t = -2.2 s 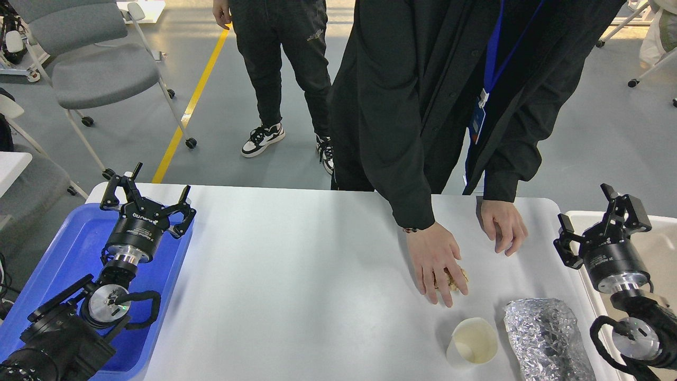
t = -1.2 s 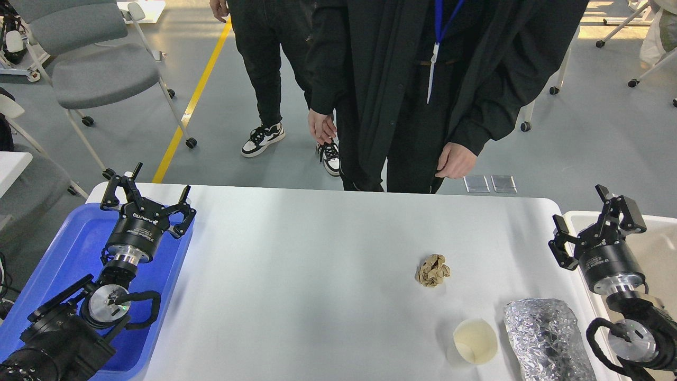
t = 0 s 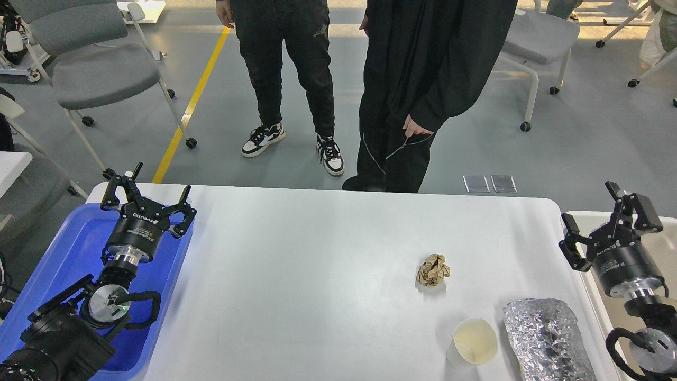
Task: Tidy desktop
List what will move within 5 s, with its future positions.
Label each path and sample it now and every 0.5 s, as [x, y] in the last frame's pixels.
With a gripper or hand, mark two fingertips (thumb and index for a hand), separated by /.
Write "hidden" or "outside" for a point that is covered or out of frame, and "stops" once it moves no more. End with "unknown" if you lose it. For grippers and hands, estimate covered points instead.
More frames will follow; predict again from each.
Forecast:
white paper cup: [472, 345] [472, 345] [472, 345] [472, 345] [472, 344] [472, 345] [472, 345] [474, 347] [481, 341] [495, 307] [519, 258]
human hand on the right: [405, 128]/[407, 135] [399, 110]/[403, 118] [379, 91]/[383, 97] [379, 88]/[384, 93] [407, 88]/[409, 93] [412, 88]/[416, 91] [417, 89]/[422, 89] [427, 83]/[430, 85] [431, 74]/[433, 79] [437, 68]/[438, 75] [443, 65]/[443, 72]
robot's right gripper: [621, 180]/[578, 208] [633, 175]/[589, 203] [621, 173]/[579, 202] [552, 164]/[535, 202] [484, 218]/[503, 236] [467, 311]/[494, 296] [469, 339]/[495, 318] [474, 327]/[474, 327] [478, 321]/[478, 321] [498, 284]/[498, 284] [526, 224]/[526, 224]

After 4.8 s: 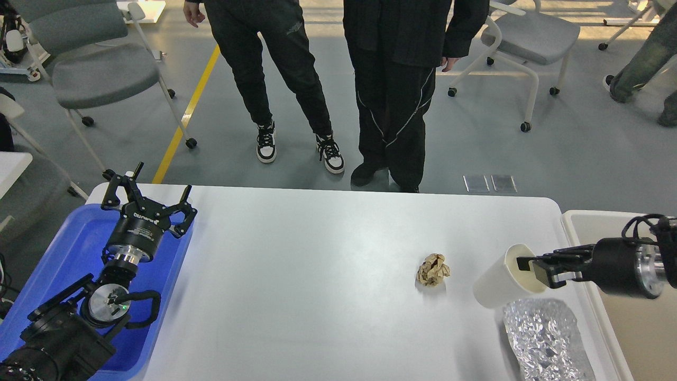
white paper cup: [508, 277] [537, 230] [552, 216] [587, 213] [624, 212] [660, 212] [667, 248] [673, 281] [676, 291] hidden hidden
human hand on the right: [443, 65]/[443, 72] outside outside outside outside outside outside outside outside [387, 116]/[389, 128] outside
robot's right gripper: [515, 246]/[515, 246] [538, 206]/[538, 206] [560, 191]/[560, 191] [611, 182]/[611, 182] [663, 181]/[663, 181] outside outside outside outside outside outside

